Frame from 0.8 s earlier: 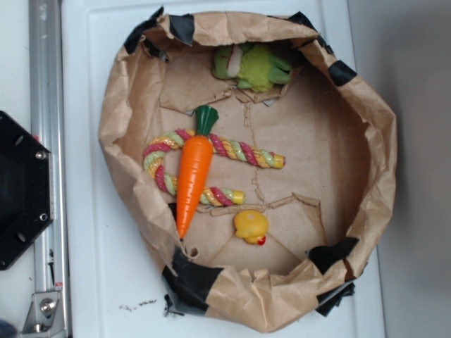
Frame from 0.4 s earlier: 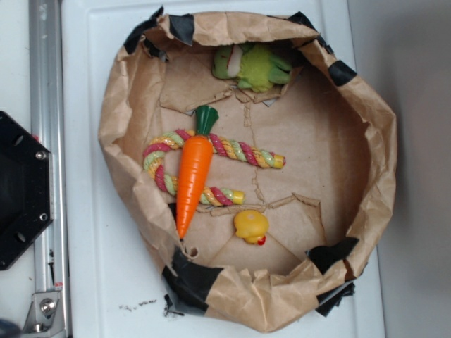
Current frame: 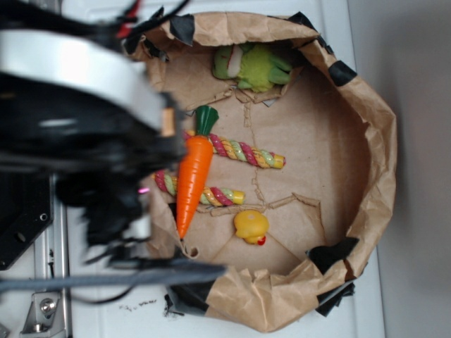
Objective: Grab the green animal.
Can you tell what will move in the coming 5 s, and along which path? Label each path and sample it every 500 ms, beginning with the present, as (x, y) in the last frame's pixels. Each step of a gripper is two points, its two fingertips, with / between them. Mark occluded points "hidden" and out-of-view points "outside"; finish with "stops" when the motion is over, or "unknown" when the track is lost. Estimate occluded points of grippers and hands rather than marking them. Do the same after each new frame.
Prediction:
black robot gripper: (137, 222)/(140, 127) (198, 189)/(201, 98) (235, 158)/(240, 72) (238, 132)/(244, 48) (250, 109)/(255, 32) (253, 131)/(257, 49) (251, 160)/(255, 75) (246, 181)/(249, 94) (244, 193)/(247, 105) (244, 193)/(246, 106) (248, 154)/(250, 71)

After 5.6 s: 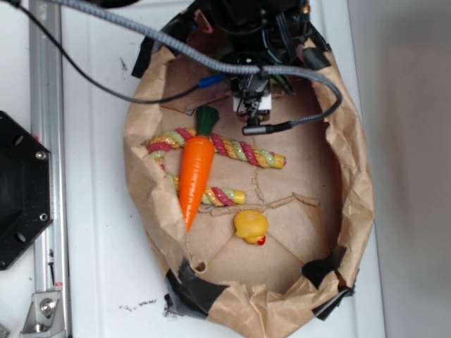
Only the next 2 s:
green plush animal: (252, 68) (252, 68) (251, 69) (247, 76) (248, 117)
black robot gripper: (252, 107)/(255, 30) (253, 106)/(256, 30) (253, 100)/(260, 44) (248, 98)/(259, 58) (250, 139)/(260, 100)

